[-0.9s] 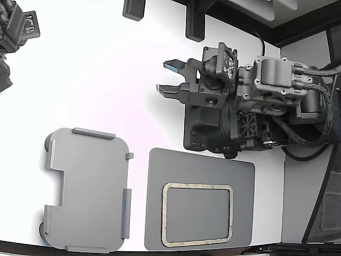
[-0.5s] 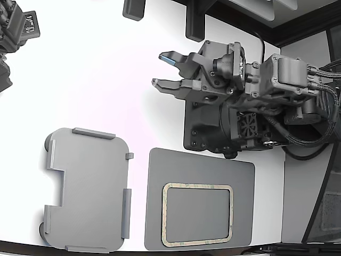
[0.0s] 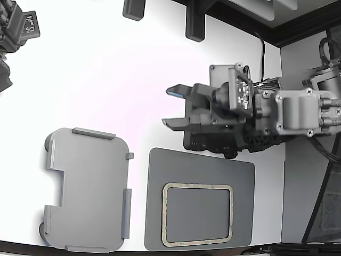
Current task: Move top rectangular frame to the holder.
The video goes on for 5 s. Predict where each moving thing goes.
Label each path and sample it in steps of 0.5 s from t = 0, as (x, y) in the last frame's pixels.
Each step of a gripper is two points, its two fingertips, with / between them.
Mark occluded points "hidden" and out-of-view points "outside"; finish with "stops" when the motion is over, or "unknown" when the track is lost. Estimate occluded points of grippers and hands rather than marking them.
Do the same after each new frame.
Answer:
tan rectangular frame: (198, 214) (198, 214) (198, 214) (198, 214) (198, 215) (198, 216) (198, 217) (199, 225) (180, 229) (136, 212) (106, 200)
right gripper: (166, 92)/(163, 121) (176, 153)/(172, 180) (187, 167)/(184, 190) (192, 176)/(190, 196) (189, 179)/(187, 195) (188, 182)/(187, 193) (188, 185)/(187, 192) (189, 190)/(188, 194) (182, 189)/(181, 193) (155, 175)/(155, 180) (132, 169)/(131, 173)

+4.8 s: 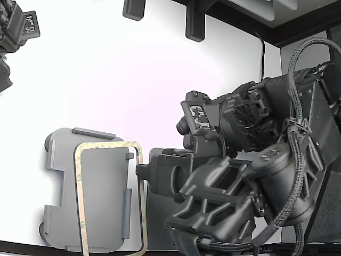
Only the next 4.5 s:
tan rectangular frame: (112, 201) (97, 198) (92, 195) (90, 192) stops
right gripper: (137, 168)/(136, 172) (124, 170)/(124, 175) (120, 168)/(120, 172) (119, 166)/(118, 170) (117, 165)/(117, 172) (116, 165)/(115, 174) (115, 164)/(113, 176) (133, 129)/(129, 145) (151, 94)/(145, 113) (170, 59)/(161, 82)

